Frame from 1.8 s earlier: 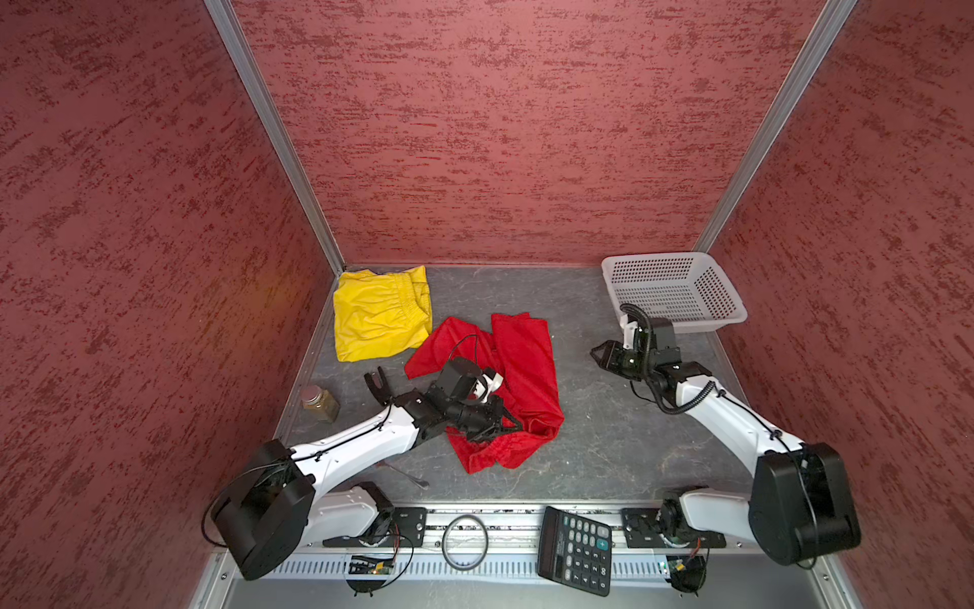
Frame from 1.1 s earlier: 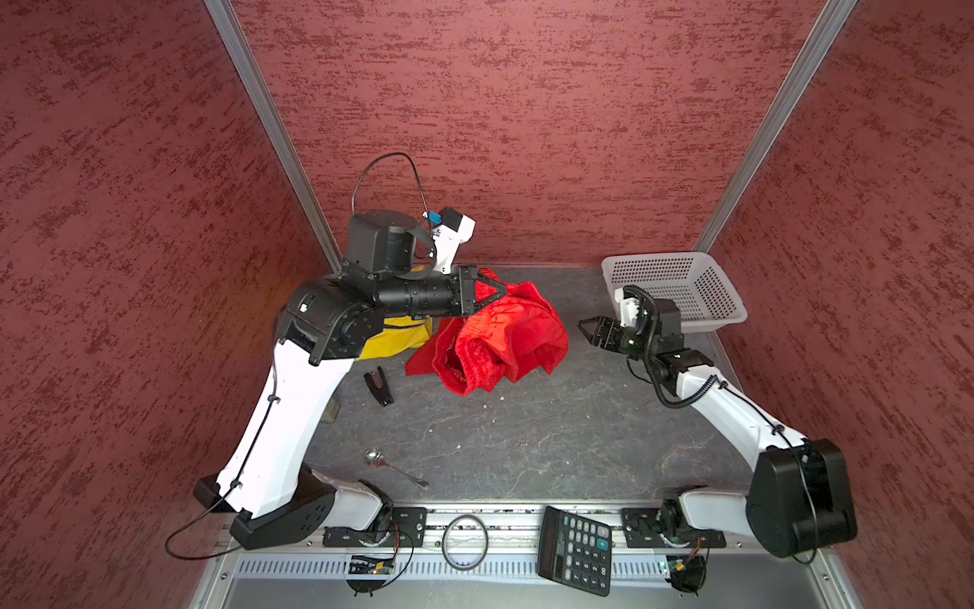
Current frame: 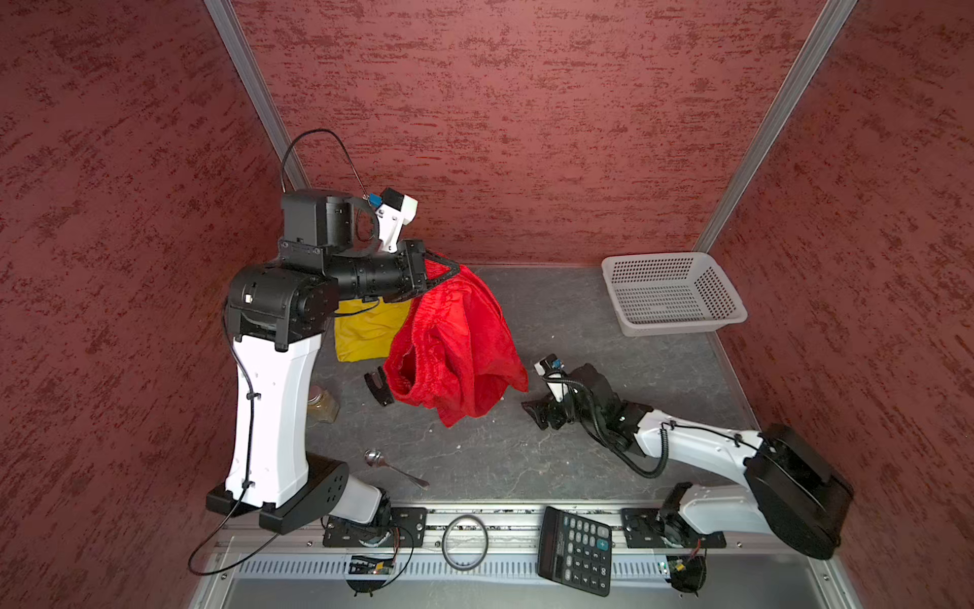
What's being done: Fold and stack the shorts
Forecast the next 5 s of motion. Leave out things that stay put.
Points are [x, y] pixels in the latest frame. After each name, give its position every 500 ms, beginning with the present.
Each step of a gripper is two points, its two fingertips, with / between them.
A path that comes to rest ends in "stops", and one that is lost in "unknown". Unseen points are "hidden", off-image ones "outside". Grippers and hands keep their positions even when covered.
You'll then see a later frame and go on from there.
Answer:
red shorts: [453, 347] [452, 347] [490, 304] [538, 231] [552, 256] [551, 245] [534, 287] [528, 337] [530, 367] [533, 378] [533, 378]
robot's left gripper: [456, 268]/[457, 267] [458, 266]/[459, 266] [450, 228]/[450, 228] [449, 164]/[449, 163] [468, 204]/[468, 204] [471, 181]/[471, 180] [458, 237]/[458, 237] [464, 371]/[464, 371] [448, 442]/[461, 421] [442, 396]/[451, 385] [453, 382]/[461, 375]
robot's right gripper: [523, 404]/[546, 385] [513, 363]/[517, 359] [595, 263]/[595, 263] [693, 168]/[694, 168] [699, 178]/[699, 178] [673, 193]/[673, 193] [677, 271]/[677, 271] [640, 369]/[645, 371] [668, 352]/[692, 368] [604, 328]/[612, 330] [570, 313]/[572, 313]

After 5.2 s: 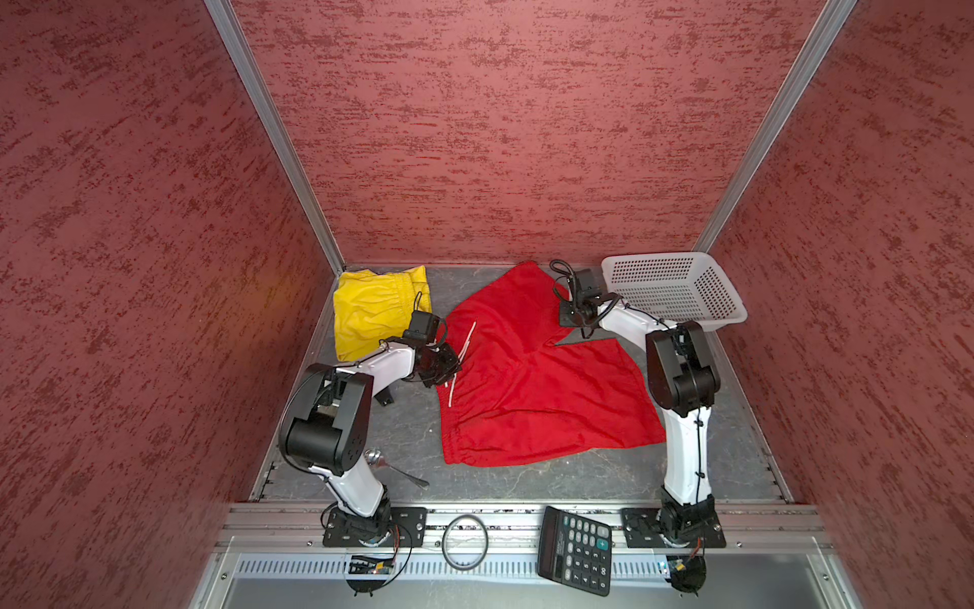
red shorts: [533, 378] [537, 376] [536, 375] [534, 375] [534, 375] [531, 375] [523, 375] [516, 374] [516, 373] [516, 372] [515, 357]
robot's left gripper: [454, 375]/[461, 369] [446, 367]/[452, 362] [448, 339]/[455, 335] [456, 378]/[470, 373] [441, 455]/[464, 446] [447, 451]/[451, 449] [428, 440]/[429, 439] [422, 439]/[424, 438] stops
robot's right gripper: [569, 316]/[571, 316] [595, 335]/[595, 335] [599, 330]/[600, 331] [610, 373]/[634, 378] [612, 396]/[647, 411] [625, 397]/[654, 417] [606, 414]/[625, 423] [581, 458]/[598, 457] [573, 463]/[599, 457] [582, 455]/[583, 455] [596, 418]/[596, 418]

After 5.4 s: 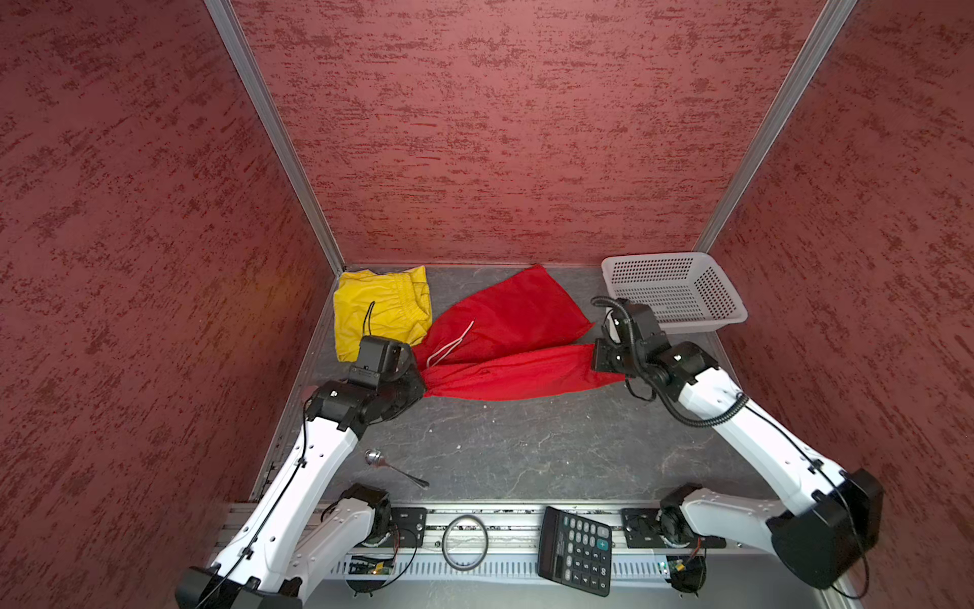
red shorts: [513, 340] [507, 333] [501, 332] [498, 333] [498, 333] [498, 333] [501, 329] [508, 349] [505, 371] stops
robot's left gripper: [420, 388]/[421, 387] [413, 342]/[414, 341] [401, 344]/[408, 336] [380, 328]/[401, 307] [407, 405]/[435, 384] [422, 410]/[441, 394] [427, 393]/[427, 393] [421, 408]/[422, 407] [401, 421]/[417, 408] [392, 384]/[412, 367] [406, 388]/[426, 372]
robot's right gripper: [597, 352]/[597, 352] [564, 280]/[565, 280] [535, 271]/[554, 273] [559, 281]/[579, 283] [564, 323]/[589, 327] [564, 326]/[588, 330] [575, 328]/[587, 331] [601, 356]/[601, 356] [600, 340]/[615, 345] [556, 343]/[569, 347] [546, 325]/[557, 330]

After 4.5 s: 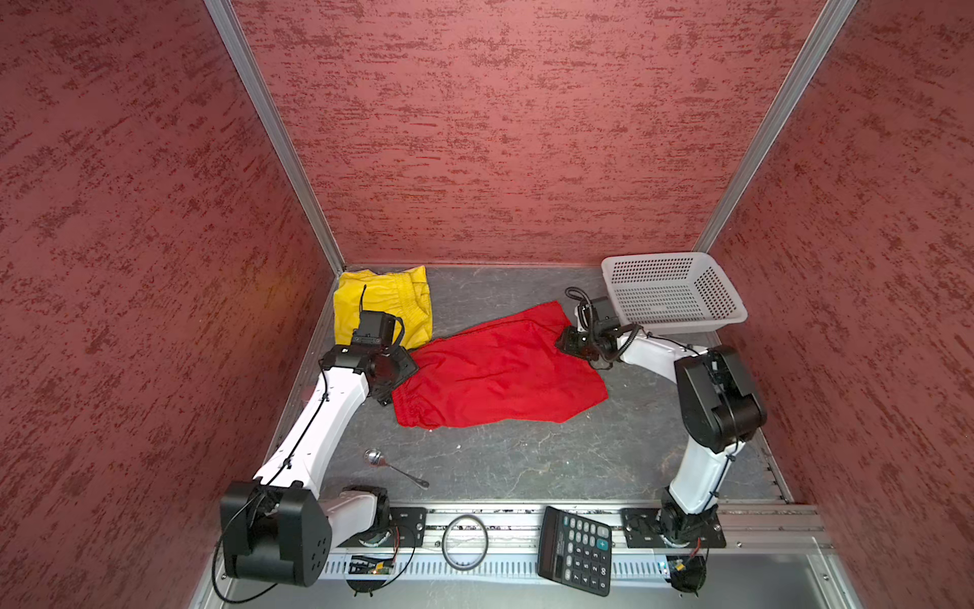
red shorts: [505, 371] [505, 371] [505, 371] [505, 371] [505, 371] [504, 369] [510, 366] [525, 359] [537, 353] [539, 352] [546, 348]
robot's left gripper: [392, 384]/[412, 367] [406, 388]/[426, 372] [411, 386]/[430, 372] [394, 380]/[415, 362] [367, 395]/[393, 361] [360, 410]/[377, 372] [364, 414]/[379, 376] [383, 417]/[399, 381] [418, 399]/[434, 367] [442, 401]/[457, 369] [457, 382]/[459, 378]
robot's right gripper: [556, 343]/[569, 347] [546, 325]/[557, 330] [554, 290]/[568, 295] [543, 301]/[565, 300] [445, 384]/[468, 355] [410, 437]/[422, 400] [401, 431]/[408, 410] [434, 401]/[434, 400] [436, 390]/[437, 389] [442, 386]/[443, 385] [447, 395]/[458, 386]

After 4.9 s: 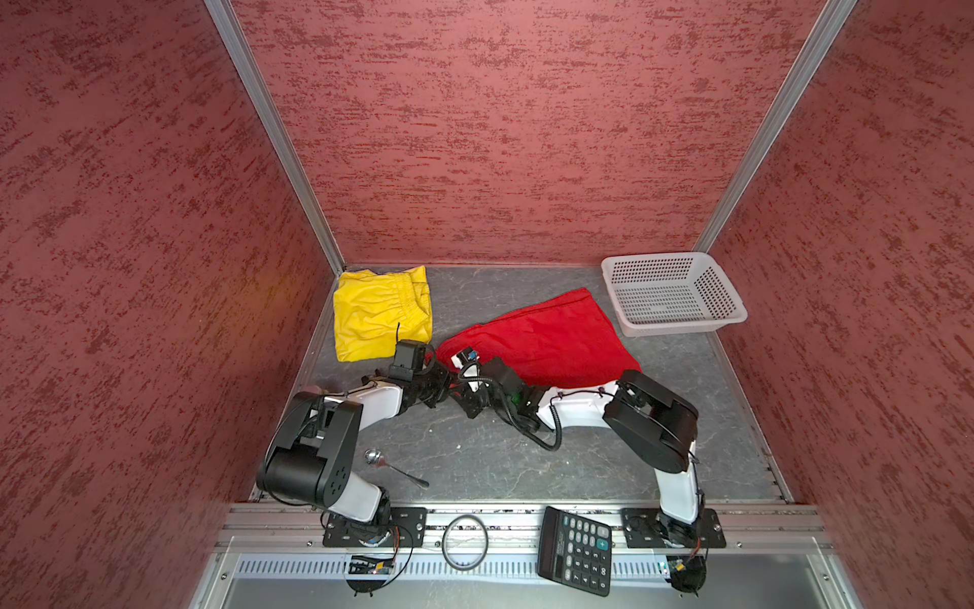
red shorts: [548, 347] [531, 353] [512, 361] [497, 369] [506, 371] [515, 371] [528, 382] [533, 386] [536, 383] [540, 378] [543, 376]
robot's left gripper: [457, 384]/[460, 376] [452, 376]/[453, 374] [431, 360]/[433, 358] [416, 352]/[418, 351] [426, 351]/[429, 350] [473, 330]/[476, 330] [529, 356]/[531, 357] [549, 369]/[581, 358] [569, 325]/[596, 306] [515, 365]/[526, 360] [513, 425]/[523, 421]
robot's right gripper: [447, 393]/[454, 387] [488, 366]/[499, 361] [496, 379]/[496, 379] [498, 377]/[499, 378] [556, 383]/[557, 383] [566, 400]/[566, 400] [576, 403]/[577, 403] [584, 409]/[587, 409] [589, 380]/[601, 383] [565, 369]/[565, 369] [576, 372]/[578, 373]

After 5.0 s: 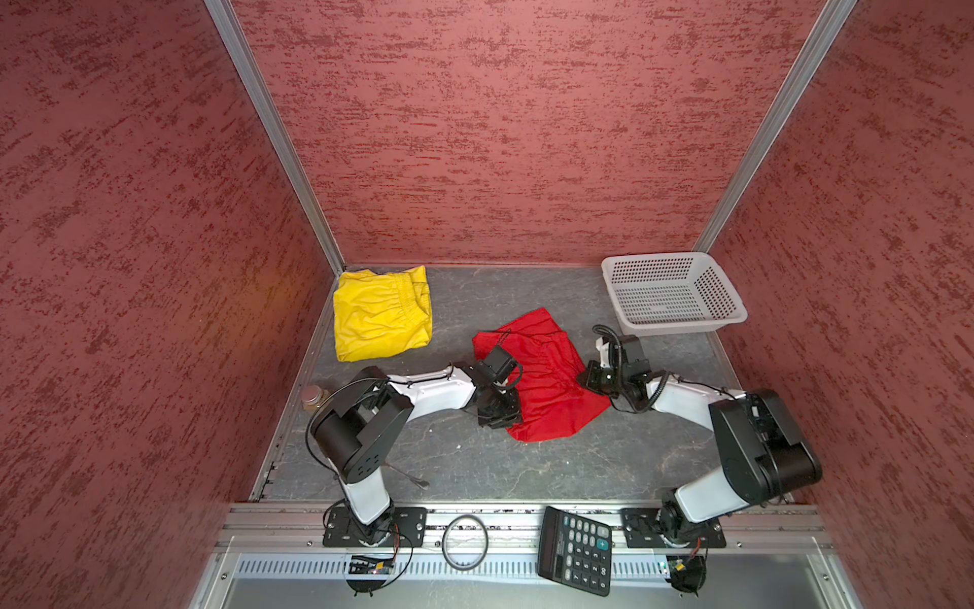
robot's left gripper: [513, 425]/[522, 422] [520, 423]/[529, 420] [523, 424]/[531, 421] [535, 422]/[542, 419] [526, 419]/[548, 408] [486, 371]/[509, 354] [460, 356]/[481, 336] [477, 354]/[496, 337] [482, 349]/[499, 333] stops
robot's right gripper: [577, 377]/[578, 377] [551, 339]/[564, 341] [553, 349]/[553, 349] [576, 323]/[576, 324] [576, 325]/[591, 329] [548, 332]/[572, 328] [511, 410]/[530, 396] [529, 433]/[539, 429] [526, 424]/[535, 423] [537, 436]/[547, 435] [543, 433]/[547, 432]

